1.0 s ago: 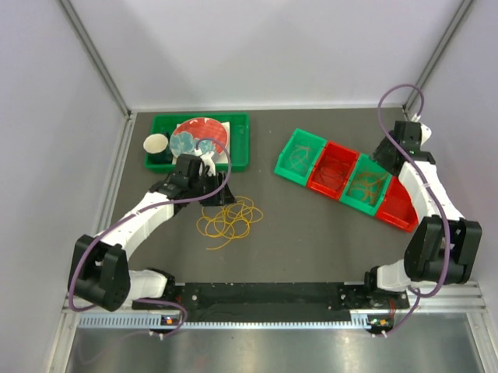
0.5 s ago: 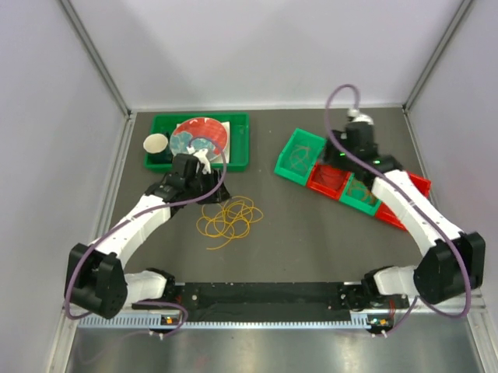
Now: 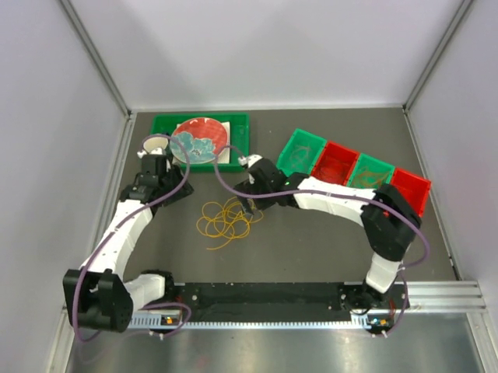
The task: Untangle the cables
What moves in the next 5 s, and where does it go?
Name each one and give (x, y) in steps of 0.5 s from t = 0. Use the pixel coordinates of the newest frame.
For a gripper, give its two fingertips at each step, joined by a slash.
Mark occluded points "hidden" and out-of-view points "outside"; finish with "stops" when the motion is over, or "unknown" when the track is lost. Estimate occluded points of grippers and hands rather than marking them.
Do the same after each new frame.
yellow cable: (229, 220) (227, 221) (217, 227) (262, 208) (308, 188) (350, 179) (387, 184) (397, 194) (396, 200) stops
robot's left gripper: (179, 196)/(192, 189) (172, 195)/(184, 188) (171, 195)/(183, 188) (177, 192)/(187, 186) (222, 203)/(233, 200) (240, 199)/(251, 197) stops
robot's right gripper: (244, 210)/(265, 198) (222, 222)/(242, 209) (217, 224)/(228, 216) (253, 220)/(253, 220) (308, 166)/(308, 166) (365, 142)/(365, 142) (411, 144)/(411, 144) (427, 157)/(427, 157) (418, 173)/(418, 173) (409, 190)/(409, 190) (404, 199)/(404, 199)

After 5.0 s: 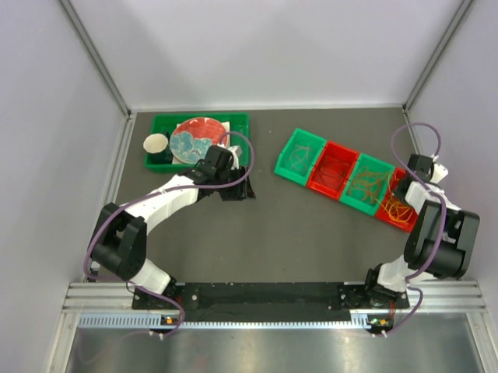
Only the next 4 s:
robot's left gripper: (243, 198)/(254, 197) (244, 199)/(255, 198) (243, 201)/(254, 200) (243, 201)/(254, 200) (243, 201)/(254, 200) (243, 201)/(254, 200) (240, 200)/(251, 199) (224, 187)/(236, 186) (189, 181)/(201, 177)
robot's right gripper: (404, 200)/(404, 200) (408, 190)/(416, 198) (398, 177)/(411, 188) (386, 186)/(394, 191) (400, 184)/(400, 184) (399, 196)/(404, 200) (409, 171)/(425, 185) (401, 169)/(423, 186) (354, 175)/(385, 182)

